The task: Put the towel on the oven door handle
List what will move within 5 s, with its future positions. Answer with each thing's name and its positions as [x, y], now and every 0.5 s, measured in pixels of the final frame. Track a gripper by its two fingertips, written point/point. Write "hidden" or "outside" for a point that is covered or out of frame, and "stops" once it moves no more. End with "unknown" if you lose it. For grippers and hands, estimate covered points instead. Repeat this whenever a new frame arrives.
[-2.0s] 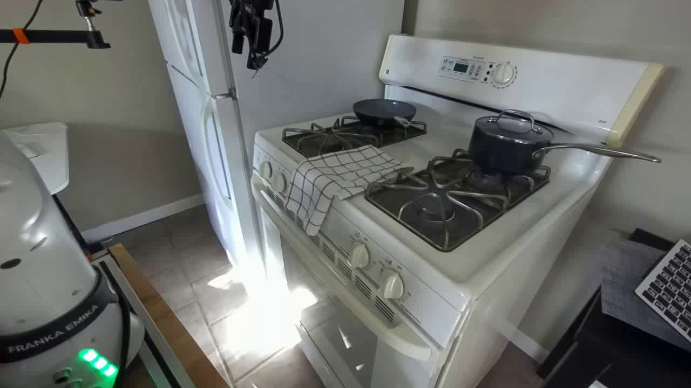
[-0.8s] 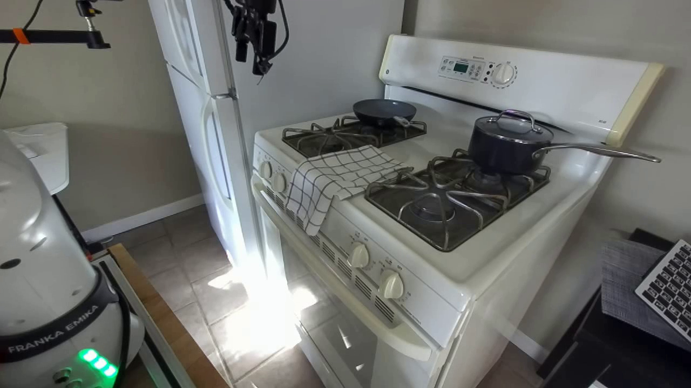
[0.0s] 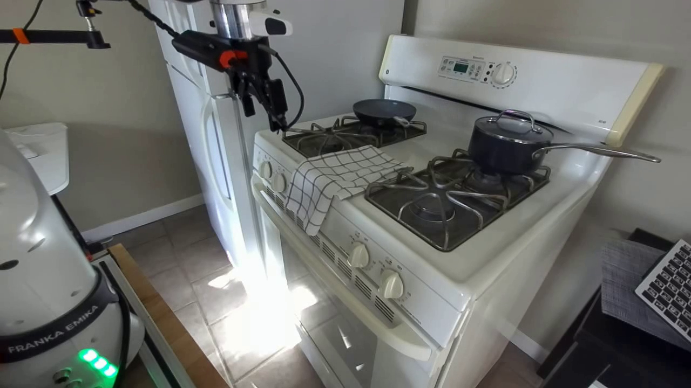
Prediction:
white checkered towel: [337, 181] [337, 181] [337, 181] [337, 181] [336, 181] [335, 181] [333, 181] [331, 182] [327, 185] [312, 185] [293, 185]
gripper: [276, 130]/[252, 117] [278, 151]/[253, 138] [298, 147]/[275, 134] [318, 167]/[299, 153] [316, 176]/[300, 162] [308, 177]/[294, 163] [301, 175]/[295, 169] [298, 172]/[297, 172] [297, 178]/[296, 178] [282, 166]/[281, 166] [262, 159]/[261, 160]

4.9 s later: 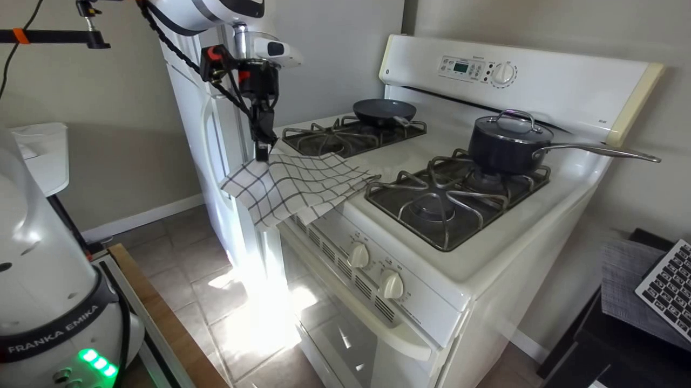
white checkered towel: [296, 185] [277, 180] [265, 174] [251, 166] [234, 158] [237, 159] [248, 169] [265, 199] [274, 200] [278, 184] [282, 168]
gripper: [264, 161]/[264, 161] [255, 146]/[255, 146] [245, 137]/[245, 137] [233, 122]/[232, 122] [228, 109]/[228, 110] [238, 113]/[237, 113] [248, 124]/[247, 124] [257, 136]/[256, 136] [268, 148]/[267, 148] [271, 138]/[270, 138] [274, 98]/[273, 98]

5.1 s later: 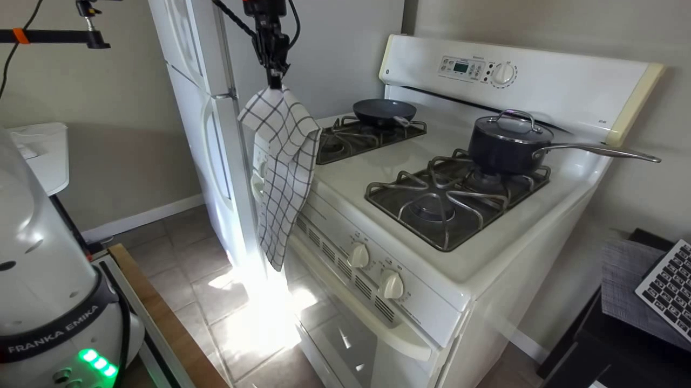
white checkered towel: [283, 164] [286, 140] [290, 119] [297, 106] [305, 108] [310, 124] [314, 146] [300, 179] [289, 205] [281, 224] [273, 243]
gripper: [277, 89]/[277, 89] [283, 61]/[282, 61] [283, 32]/[282, 32] [290, 15]/[289, 14] [300, 6]/[299, 6] [305, 34]/[304, 34] [305, 63]/[304, 63] [286, 101]/[285, 101] [253, 135]/[252, 135] [234, 170]/[233, 170] [236, 200]/[235, 200]

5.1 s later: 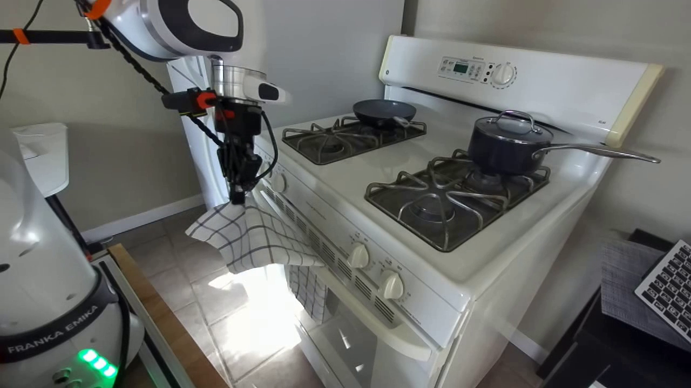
white checkered towel: [271, 248] [275, 254] [273, 266] [269, 279] [265, 293] [288, 291] [311, 288] stops
gripper: [239, 204]/[238, 203] [252, 211]/[251, 211] [243, 225]/[242, 225] [222, 234]/[221, 233] [223, 237]/[217, 235] [232, 235]/[213, 228] [250, 219]/[224, 205] [260, 192]/[230, 174] [278, 153]/[242, 141] [289, 130]/[252, 125] [306, 128]/[275, 130]

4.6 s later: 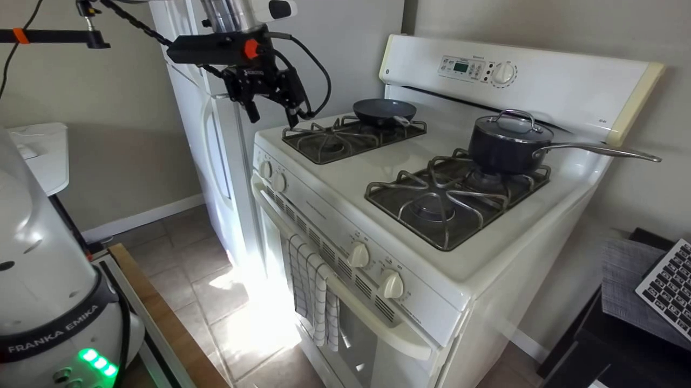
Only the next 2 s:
gripper: [294, 126]/[258, 123] [305, 131]/[275, 134] stops

